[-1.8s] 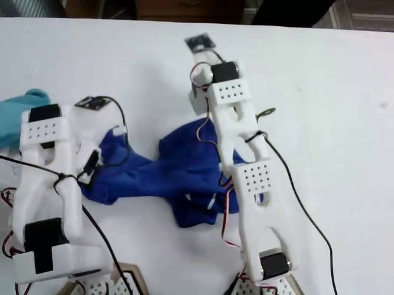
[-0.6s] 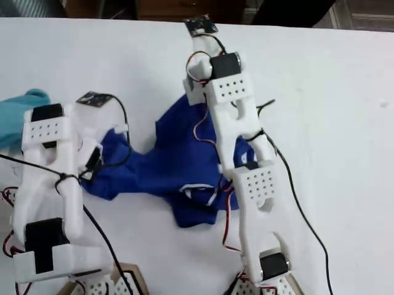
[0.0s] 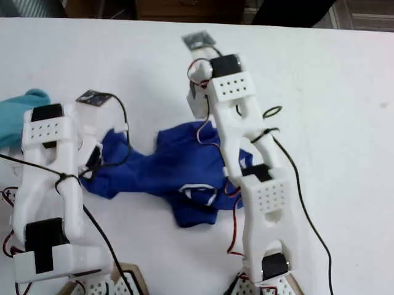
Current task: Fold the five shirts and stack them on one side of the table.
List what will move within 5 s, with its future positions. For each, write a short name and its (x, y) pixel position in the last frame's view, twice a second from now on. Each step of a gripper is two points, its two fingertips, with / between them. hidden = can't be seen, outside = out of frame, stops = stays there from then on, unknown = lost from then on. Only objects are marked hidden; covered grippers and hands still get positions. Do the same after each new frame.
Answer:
blue printed T-shirt: (179, 170) (179, 170) (179, 170) (179, 170) (179, 168) (183, 164) (184, 163) (184, 164) stops
left gripper: (86, 176)/(91, 178) (86, 176)/(91, 178) (86, 176)/(91, 178) (86, 176)/(91, 178) (86, 176)/(91, 178) (94, 170)/(99, 172) (97, 167)/(102, 169) stops
right gripper: (205, 125)/(218, 122) (204, 132)/(219, 128) (203, 130)/(213, 127) (202, 127)/(207, 125) (198, 117)/(204, 115) (205, 114)/(210, 112) (207, 113)/(214, 111) (206, 114)/(216, 111) (205, 115)/(218, 111) (204, 120)/(217, 117) (203, 130)/(215, 126)

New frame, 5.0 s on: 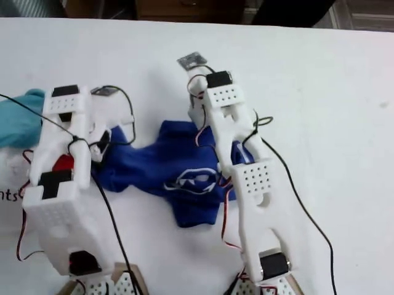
blue printed T-shirt: (183, 167) (183, 164) (183, 160) (182, 157) (182, 157) (183, 157) (184, 162) (187, 171) (187, 172) stops
left gripper: (95, 166)/(100, 168) (93, 160)/(98, 162) (91, 154)/(96, 155) (90, 149)/(95, 151) (91, 150)/(96, 152) (92, 152)/(97, 153) (96, 161)/(101, 163) (103, 179)/(108, 181) (103, 183)/(107, 185) (102, 186)/(107, 188) (102, 188)/(107, 191)
right gripper: (203, 130)/(215, 126) (202, 118)/(211, 115) (200, 106)/(207, 104) (199, 98)/(205, 96) (199, 105)/(206, 102) (200, 111)/(207, 108) (209, 122)/(216, 119) (225, 136)/(231, 134) (222, 137)/(230, 135) (218, 139)/(230, 136) (216, 140)/(229, 137)

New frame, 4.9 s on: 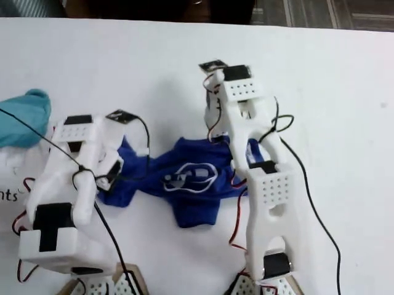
blue printed T-shirt: (187, 175) (187, 174) (187, 168) (188, 160) (188, 163) (187, 164) (187, 164) (188, 162) (188, 163) (190, 166) (195, 167)
left gripper: (102, 188)/(107, 191) (102, 188)/(107, 191) (102, 183)/(107, 186) (100, 175)/(105, 177) (100, 173)/(105, 176) (100, 173)/(105, 176) (100, 173)/(105, 176) (100, 173)/(105, 176) (100, 175)/(105, 177) (107, 164)/(112, 166) (123, 145)/(128, 148)
right gripper: (215, 141)/(229, 137) (218, 139)/(227, 136) (219, 120)/(225, 119) (222, 101)/(230, 98) (218, 111)/(232, 107) (205, 116)/(221, 112) (210, 116)/(220, 113) (215, 110)/(221, 108) (222, 110)/(227, 108) (255, 127)/(261, 126) (289, 138)/(296, 138)

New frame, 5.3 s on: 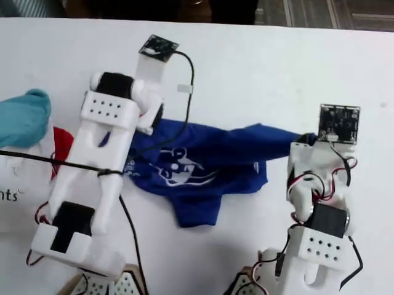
blue printed T-shirt: (200, 166) (203, 170) (200, 169) (199, 169) (199, 169) (198, 167) (200, 163) (206, 155) (201, 155) (196, 156) (194, 157)
left gripper: (138, 130)/(143, 132) (154, 146)/(161, 151) (169, 142)/(187, 151) (176, 147)/(188, 152) (179, 143)/(184, 145) (167, 129)/(172, 132) (140, 119)/(146, 121) (94, 107)/(102, 110) (103, 109)/(114, 112) (157, 105)/(178, 112) (185, 107)/(201, 112)
right gripper: (304, 136)/(311, 138) (313, 143)/(319, 144) (306, 146)/(313, 146) (306, 145)/(313, 146) (306, 146)/(312, 146) (305, 146)/(312, 147) (311, 131)/(318, 132) (326, 94)/(333, 95) (321, 101)/(329, 103) (309, 133)/(316, 134) (304, 151)/(311, 152)

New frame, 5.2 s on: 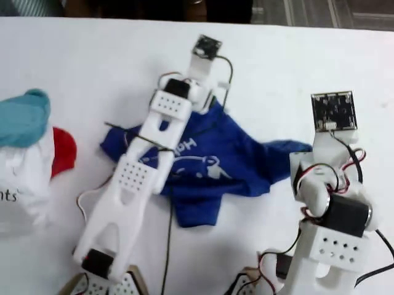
blue printed T-shirt: (195, 158) (195, 161) (195, 165) (196, 170) (196, 174) (195, 175) (198, 176) (198, 176) (196, 175) (204, 143) (217, 137)
left gripper: (192, 109)/(206, 113) (185, 110)/(192, 113) (169, 121)/(175, 124) (149, 138)/(157, 142) (128, 156)/(138, 160) (118, 157)/(133, 164) (122, 159)/(140, 167) (132, 164)/(139, 167) (128, 160)/(133, 162) (111, 114)/(118, 118) (78, 102)/(89, 108)
right gripper: (304, 153)/(311, 154) (303, 155)/(311, 156) (297, 155)/(304, 156) (287, 154)/(294, 154) (277, 153)/(284, 152) (275, 151)/(281, 150) (275, 151)/(281, 150) (275, 151)/(281, 150) (275, 149)/(282, 147) (296, 76)/(306, 76) (335, 51)/(344, 51)

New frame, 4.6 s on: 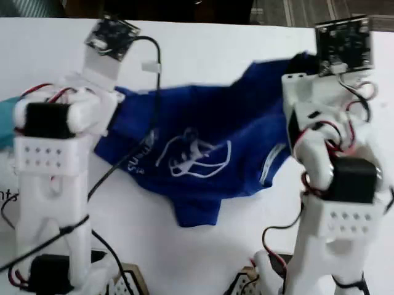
blue printed T-shirt: (206, 135) (220, 137) (234, 139) (235, 171) (234, 177) (223, 151) (208, 135) (207, 146) (206, 156) (207, 163) (209, 167)
left gripper: (107, 103)/(114, 107) (71, 101)/(83, 108) (34, 100)/(51, 109) (34, 120)/(49, 129) (39, 118)/(53, 127) (65, 90)/(76, 96) (94, 81)/(102, 85) (103, 103)/(109, 106) (110, 123)/(115, 126) (106, 136)/(112, 139) (110, 170)/(115, 173)
right gripper: (302, 58)/(311, 58) (343, 49)/(352, 49) (385, 40)/(393, 41) (385, 108)/(393, 108) (380, 109)/(390, 107) (348, 36)/(361, 33) (307, 20)/(317, 18) (291, 57)/(299, 56) (278, 92)/(285, 91) (279, 111)/(286, 110) (281, 152)/(288, 151)

